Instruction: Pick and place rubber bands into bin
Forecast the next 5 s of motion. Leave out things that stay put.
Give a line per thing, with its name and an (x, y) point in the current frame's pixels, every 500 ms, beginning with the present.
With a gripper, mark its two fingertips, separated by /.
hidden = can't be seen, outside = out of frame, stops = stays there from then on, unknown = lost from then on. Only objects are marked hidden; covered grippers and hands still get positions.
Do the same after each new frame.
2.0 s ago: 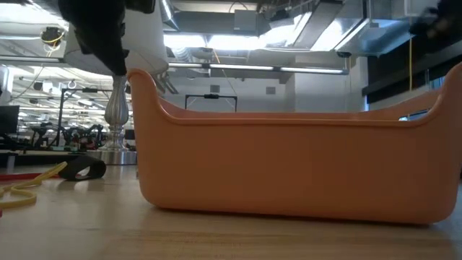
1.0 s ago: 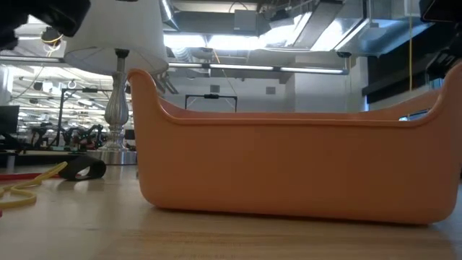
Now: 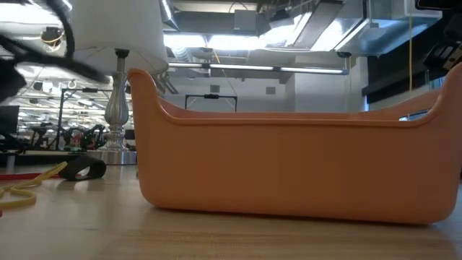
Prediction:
green rubber band: hidden (6, 52) (211, 39) (231, 107) hidden hidden hidden hidden hidden hidden hidden
robot's left gripper: outside outside (211, 43)/(211, 43) (226, 111)/(225, 110) (216, 107)/(203, 101) (133, 14)/(133, 4) outside (46, 60)/(45, 46) (25, 92)/(10, 79) (12, 138)/outside (39, 150)/(19, 150)
robot's right gripper: outside outside outside outside outside outside outside outside (432, 59)/(432, 60) (397, 52)/(397, 53) (386, 57)/(386, 58)

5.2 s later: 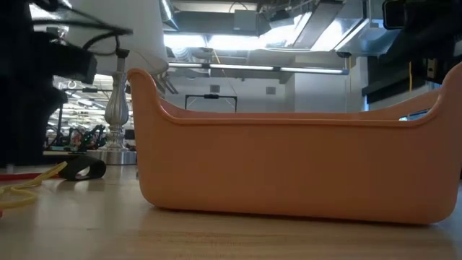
large red rubber band: (22, 176) hidden hidden hidden (273, 59) hidden hidden hidden hidden hidden hidden
robot's left gripper: (35, 163)/(15, 168) outside (10, 92)/(10, 92) (150, 11)/(150, 10) (277, 35)/(277, 35) (256, 78)/(261, 72) outside (158, 10)/(158, 10) (91, 66)/(91, 65) (74, 75)/(74, 75) (80, 71)/(80, 71)
robot's right gripper: (390, 60)/(390, 61) (394, 60)/(394, 61) (394, 60)/(394, 61) (394, 59)/(394, 60) (408, 56)/(408, 57) (416, 55)/(415, 56) (415, 55)/(415, 56) (412, 32)/(412, 32) outside outside outside

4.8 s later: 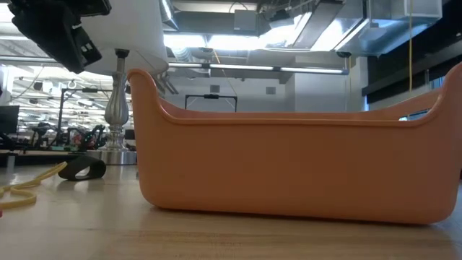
robot's left gripper: (80, 71)/(80, 71) (83, 72)/(83, 72) (84, 72)/(84, 72) (84, 72)/(84, 72) (84, 72)/(84, 72) (86, 73)/(86, 73) (91, 76)/(88, 73) (112, 74)/(107, 64) (177, 90)/(179, 85) (236, 108)/(237, 106) (234, 167)/(232, 167)
robot's right gripper: outside outside outside outside outside (309, 74)/(309, 74) (328, 77)/(336, 85) (387, 31)/(385, 37) (408, 99)/(407, 99) (371, 127)/(371, 127) (373, 136)/(373, 137)

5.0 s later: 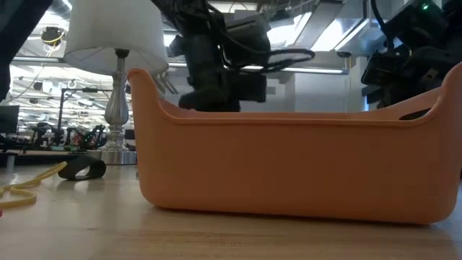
orange plastic bin: (300, 157) (328, 159) (334, 159) stops
robot's left gripper: (234, 167)/(232, 167) (226, 167)/(226, 167) (252, 64)/(252, 64) (258, 51)/(257, 51) (254, 102)/(245, 97) (263, 74)/(263, 73) (237, 98)/(240, 99) (210, 118)/(214, 119) (211, 141)/(207, 142) (208, 155)/(202, 156) (220, 152)/(215, 154)
robot's right gripper: (373, 136)/(373, 137) (368, 136)/(368, 136) (368, 136)/(368, 137) (367, 135)/(368, 136) (368, 135)/(368, 136) (368, 135)/(368, 136) (367, 135)/(367, 136) (351, 132)/(352, 133) stops

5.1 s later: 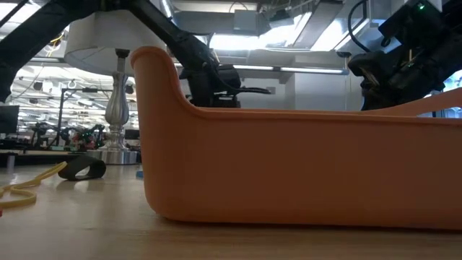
yellow rubber band: hidden hidden hidden hidden hidden (219, 103) (222, 95) (261, 54) (315, 32) (283, 88) hidden
robot's left gripper: (220, 153)/(215, 154) (217, 153)/(217, 154) (212, 168)/(215, 169) (208, 169)/(208, 169) (209, 138)/(209, 138) (221, 90)/(221, 90) (227, 70)/(227, 70) (251, 6)/(251, 6) outside (288, 73)/(289, 71) (282, 98)/(295, 82)
robot's right gripper: (350, 132)/(351, 132) (350, 132)/(351, 132) (350, 131)/(351, 132) (350, 132)/(351, 132) (351, 133)/(352, 133) (353, 133)/(354, 134) (365, 131)/(366, 132) (382, 136)/(381, 136) (394, 145)/(394, 146) stops

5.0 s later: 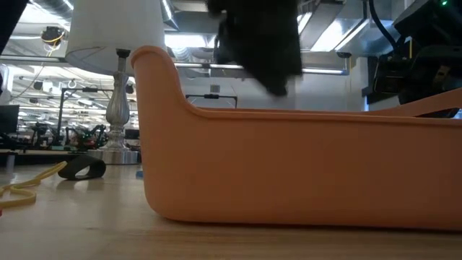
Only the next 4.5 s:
red rubber band: hidden hidden hidden hidden hidden hidden hidden (346, 63) (343, 79) (340, 95)
robot's left gripper: (282, 98)/(295, 82) (254, 28)/(257, 21) (184, 86)/(184, 86) (142, 92)/(142, 92) (133, 83)/(133, 83) stops
robot's right gripper: (395, 145)/(395, 145) (382, 132)/(382, 132) (338, 106)/(338, 106) (331, 144)/(334, 144) (333, 177)/(349, 176) (342, 179)/(343, 179) (342, 114)/(342, 115) (341, 34)/(341, 34) outside (294, 44)/(294, 44)

